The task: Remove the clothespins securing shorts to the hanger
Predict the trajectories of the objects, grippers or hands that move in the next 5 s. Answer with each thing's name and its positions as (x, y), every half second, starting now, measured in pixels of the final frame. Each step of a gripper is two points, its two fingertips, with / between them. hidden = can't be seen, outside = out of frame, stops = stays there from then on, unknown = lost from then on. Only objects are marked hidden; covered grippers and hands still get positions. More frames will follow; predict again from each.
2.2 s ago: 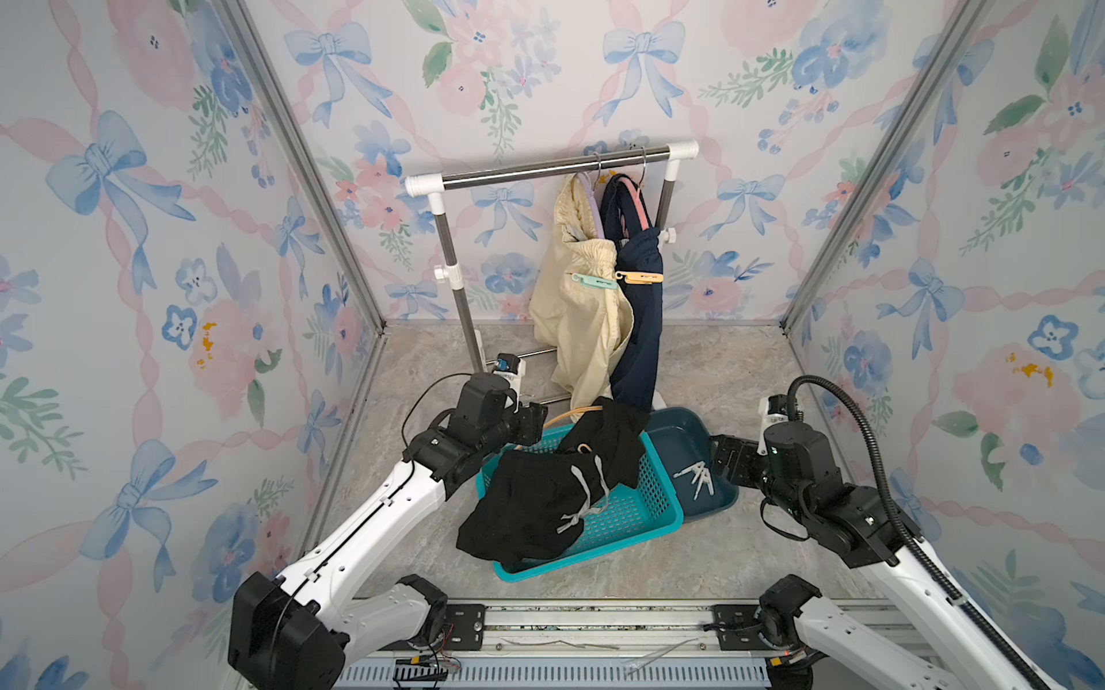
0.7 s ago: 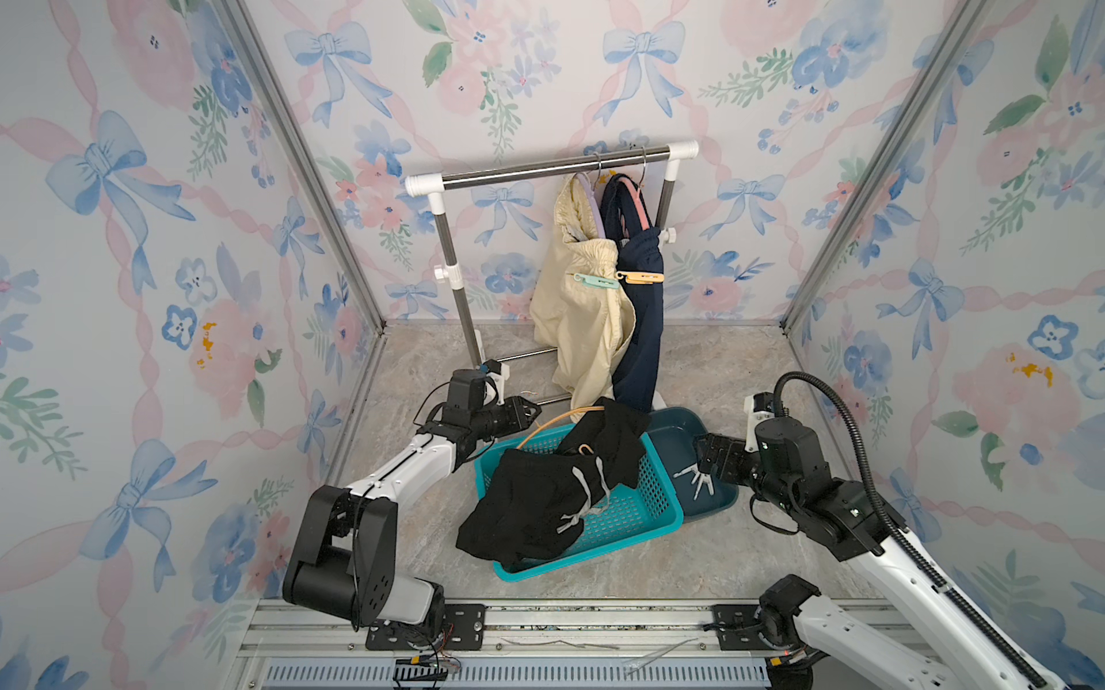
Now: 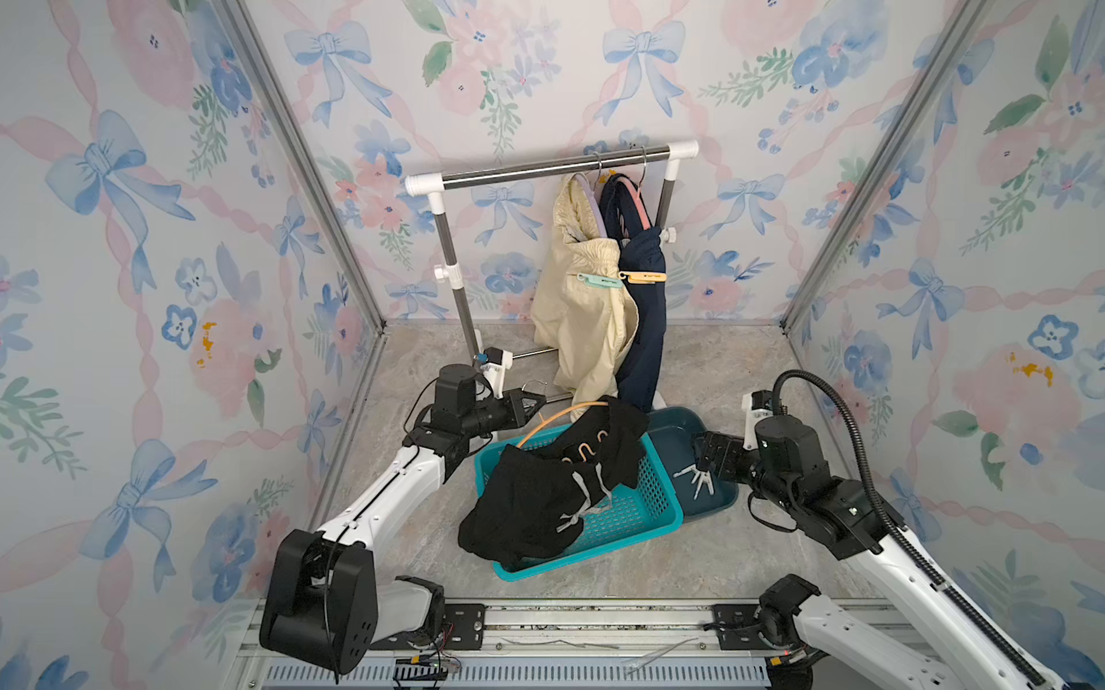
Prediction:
black shorts: (547, 492) (547, 493) (542, 491) (536, 489) (533, 490) (536, 494) (540, 491) (540, 485) (540, 479) (544, 473) (560, 466)
orange hanger: (552, 431) (559, 440) (552, 437) (545, 434) (544, 436) (549, 441) (556, 441) (561, 434) (566, 427) (575, 419) (601, 413)
robot's left gripper: (543, 401)/(544, 401) (562, 411)/(563, 411) (560, 401)/(561, 402) (550, 409)/(550, 410) (548, 412)/(549, 413) (557, 419)/(558, 420) (557, 420)/(558, 422) (550, 426)/(551, 427) (544, 420)/(545, 421) (554, 389)/(555, 390) (605, 378)/(606, 378)
robot's right gripper: (693, 437)/(736, 445) (690, 436)/(733, 444) (673, 430)/(720, 431) (644, 443)/(690, 439) (605, 443)/(653, 434) (600, 424)/(626, 421) (635, 414)/(637, 414) (665, 414)/(667, 414) (670, 422)/(672, 423) (653, 425)/(655, 425) (690, 425)/(692, 425)

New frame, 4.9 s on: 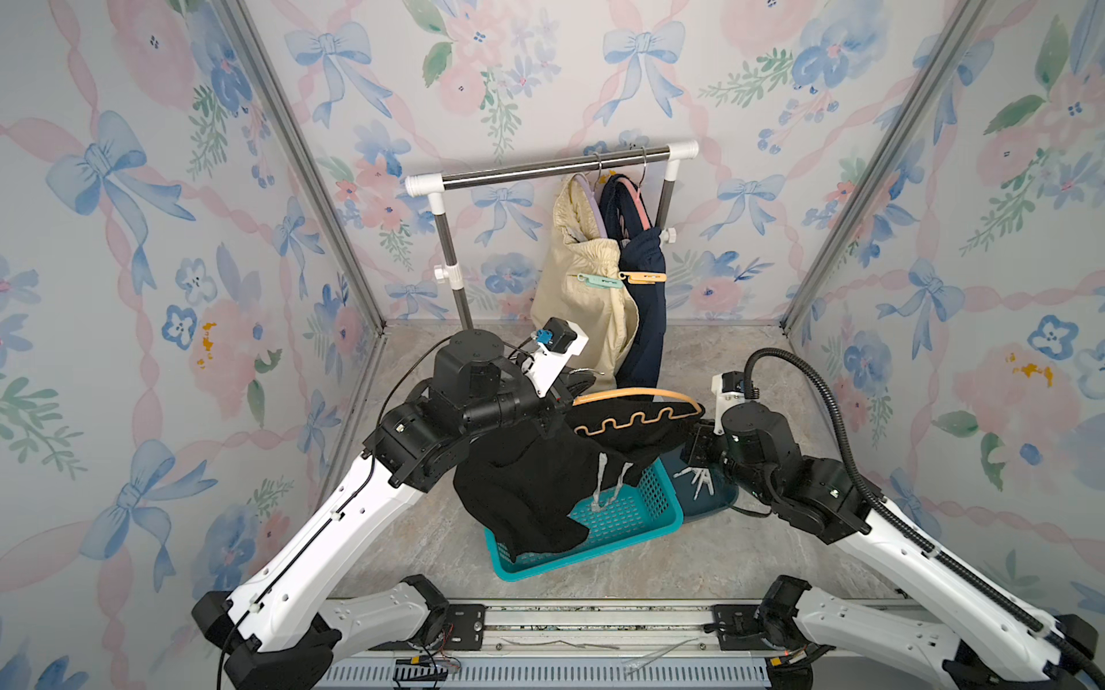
black shorts: (556, 466) (575, 467) (572, 471) (583, 471) (578, 478) (567, 481) (559, 478) (551, 476) (558, 492) (573, 490) (565, 504)
orange hanger: (597, 412) (616, 416) (604, 423) (599, 409) (603, 403) (605, 399) (602, 393) (604, 385) (604, 371) (587, 381) (562, 395)
robot's left gripper: (594, 380)/(595, 381) (609, 382)/(610, 383) (587, 395)/(588, 396) (578, 392)/(579, 393) (593, 385)/(593, 386) (604, 370)/(605, 371) (603, 362)/(604, 363) (602, 348)/(603, 349) (603, 332)/(603, 333) (586, 339)/(587, 340) (561, 352)/(562, 353)
robot's right gripper: (682, 424)/(683, 424) (716, 431)/(718, 432) (716, 431)/(718, 432) (725, 430)/(727, 430) (675, 435)/(677, 435) (630, 431)/(632, 430) (603, 434)/(605, 433) (588, 439)/(591, 437) (598, 435)/(600, 434) (623, 426)/(627, 424) (584, 455)/(588, 454)

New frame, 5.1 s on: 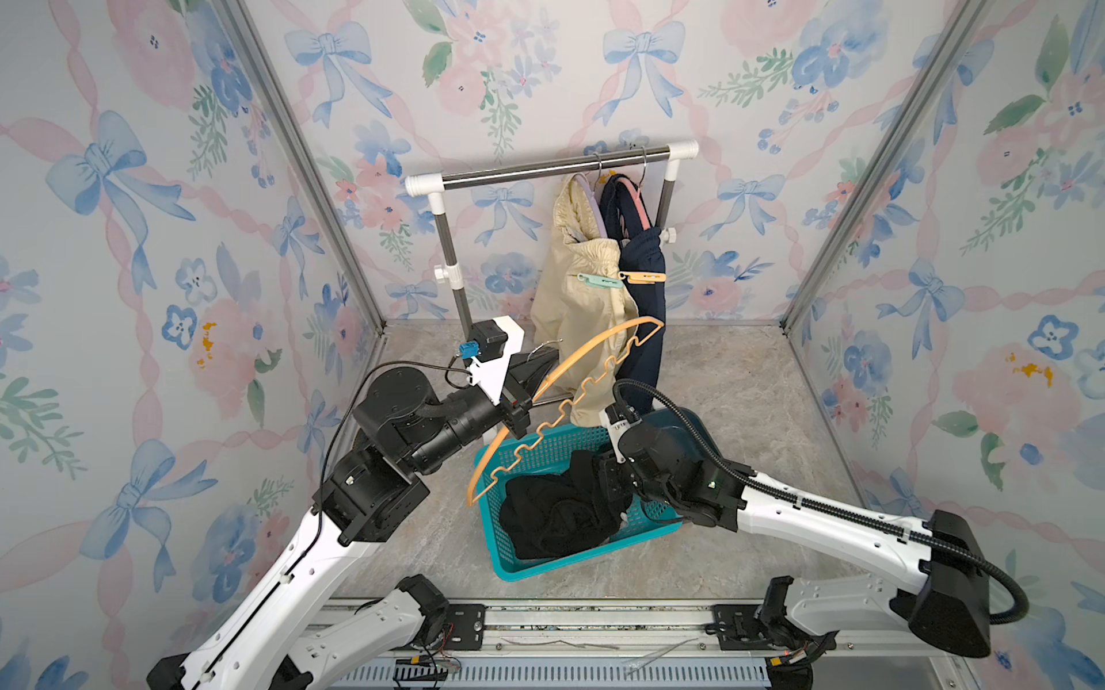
orange hanger: (556, 398) (552, 409) (545, 420) (542, 429) (544, 442) (553, 445) (561, 449) (560, 459) (558, 468) (571, 476) (591, 479)
robot's left gripper: (556, 354)/(557, 355) (559, 363)/(559, 364) (559, 372)/(559, 374) (560, 381)/(561, 382) (574, 393)/(575, 394) (584, 398)/(585, 399) (598, 410)/(599, 411) (603, 423)/(604, 424) (607, 435)/(607, 436) (613, 446)/(613, 447) (619, 453)/(619, 455)
robot's right gripper: (592, 462)/(598, 460) (604, 480)/(628, 476) (604, 460)/(646, 452) (649, 430)/(688, 426) (643, 431)/(674, 424) (637, 428)/(663, 424) (642, 428)/(671, 416) (645, 436)/(675, 412) (638, 453)/(658, 417) (624, 476)/(634, 438) (620, 480)/(622, 462)

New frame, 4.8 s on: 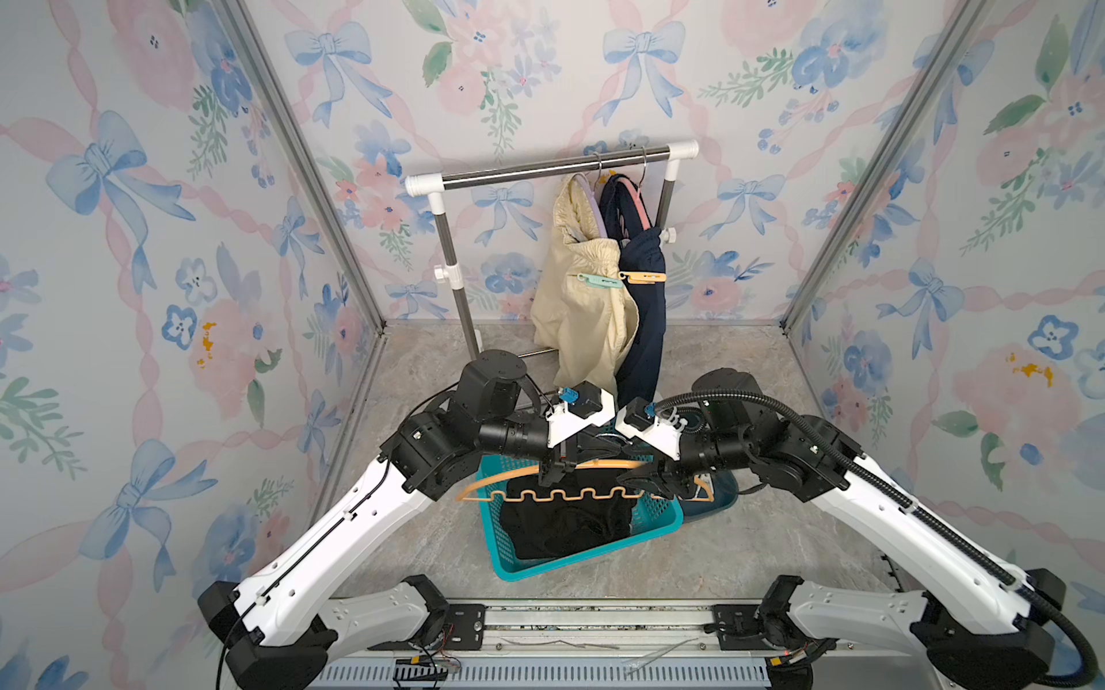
orange hanger: (584, 480) (599, 478) (604, 478) (608, 480) (609, 481) (609, 486) (608, 492) (578, 455) (514, 366) (482, 336) (485, 342)
robot's left gripper: (617, 451)/(618, 452) (623, 450)/(623, 451) (621, 422)/(626, 468) (579, 411)/(596, 466) (557, 431)/(573, 479) (581, 454)/(585, 474) (584, 483)/(584, 487) (551, 458)/(553, 462) (478, 394)/(482, 397) (463, 347)/(467, 349) (478, 337)/(482, 338)
robot's right gripper: (619, 481)/(624, 452) (622, 484)/(623, 478) (633, 488)/(633, 482) (638, 494)/(639, 488) (639, 492)/(638, 486) (636, 493)/(636, 487) (638, 499)/(637, 481) (659, 461)/(680, 405) (709, 403)/(756, 374) (694, 405)/(743, 391) (692, 416)/(740, 402)

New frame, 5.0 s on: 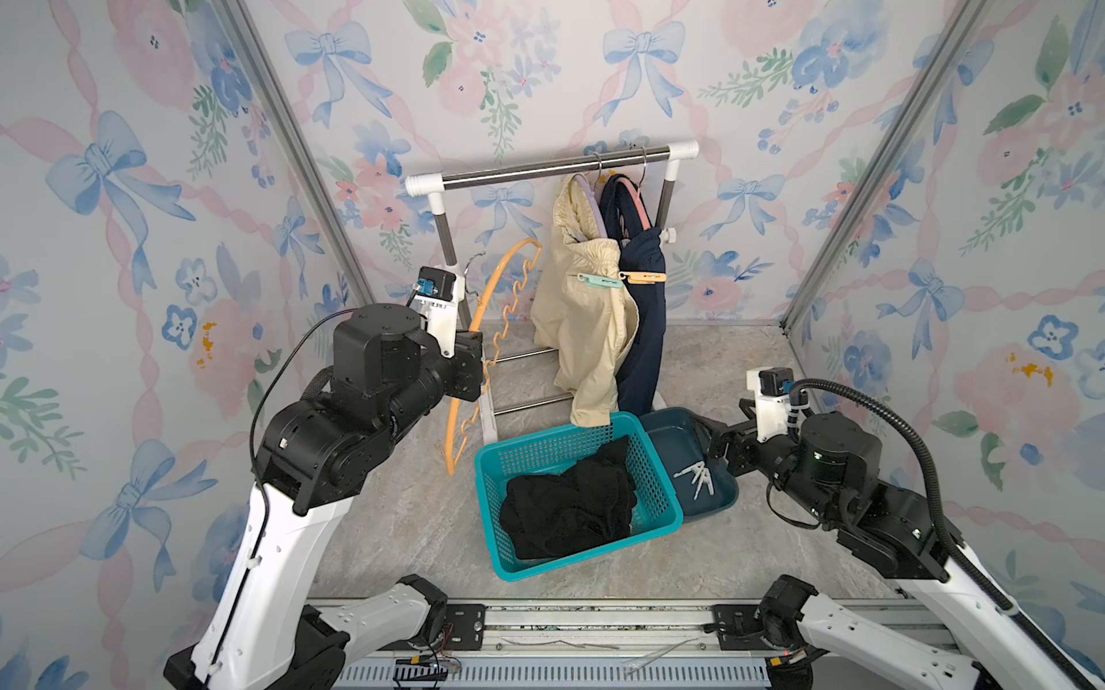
orange hanger: (485, 342) (485, 299) (480, 264) (477, 260) (458, 264) (447, 268) (443, 274) (451, 282) (450, 275) (455, 273) (462, 271)
robot's left gripper: (478, 337)/(482, 338) (486, 277)/(489, 277) (470, 237)/(474, 236) (468, 238)/(471, 237) (450, 237)/(454, 237) (434, 238)/(438, 237) (421, 251)/(449, 247) (444, 269)/(481, 271) (572, 239)/(610, 249) (571, 231)/(615, 243) (563, 245)/(597, 253)
robot's right gripper: (692, 416)/(740, 402) (694, 427)/(741, 412) (687, 431)/(733, 414) (679, 432)/(722, 414) (672, 433)/(714, 415) (664, 435)/(706, 417) (670, 428)/(715, 414) (680, 430)/(729, 423) (680, 434)/(729, 431) (682, 436)/(730, 435) (676, 439)/(723, 438)

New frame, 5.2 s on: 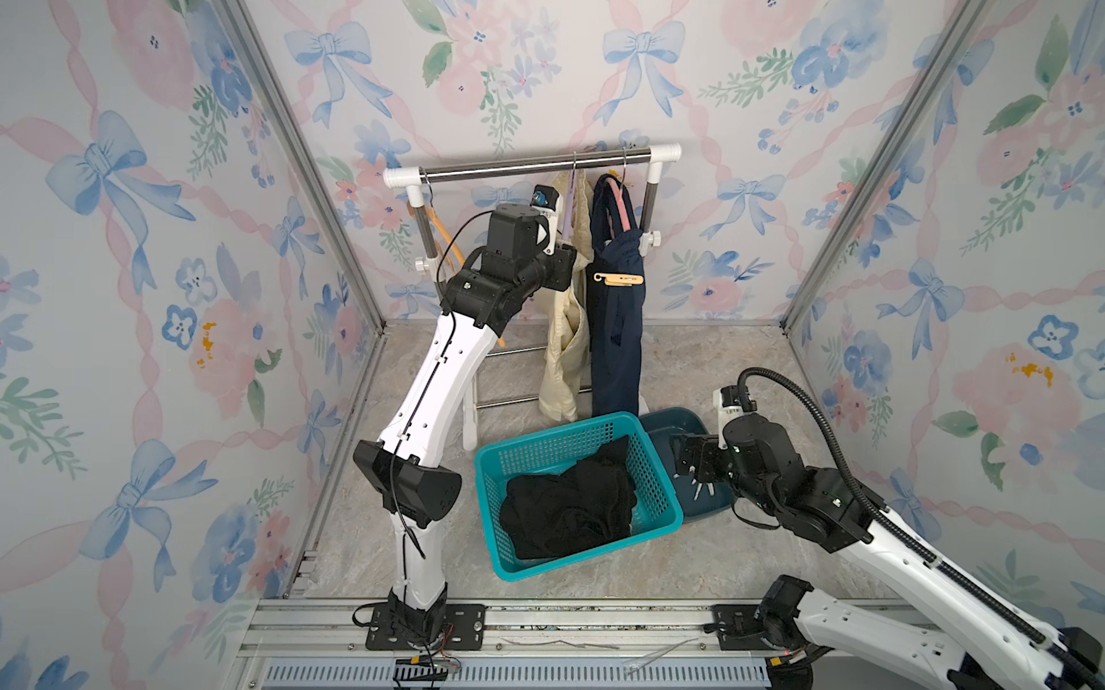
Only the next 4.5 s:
beige shorts on lilac hanger: (566, 300) (558, 301) (560, 300) (560, 297) (557, 293) (555, 293) (550, 298) (544, 308) stops
robot's left gripper: (549, 248)/(575, 253) (551, 232)/(582, 239) (566, 238)/(571, 239) (565, 233)/(570, 234) (564, 225)/(570, 227) (563, 222)/(569, 224) (559, 224)/(566, 227) (551, 247)/(557, 249) (545, 253)/(551, 255) (539, 256)/(546, 259)

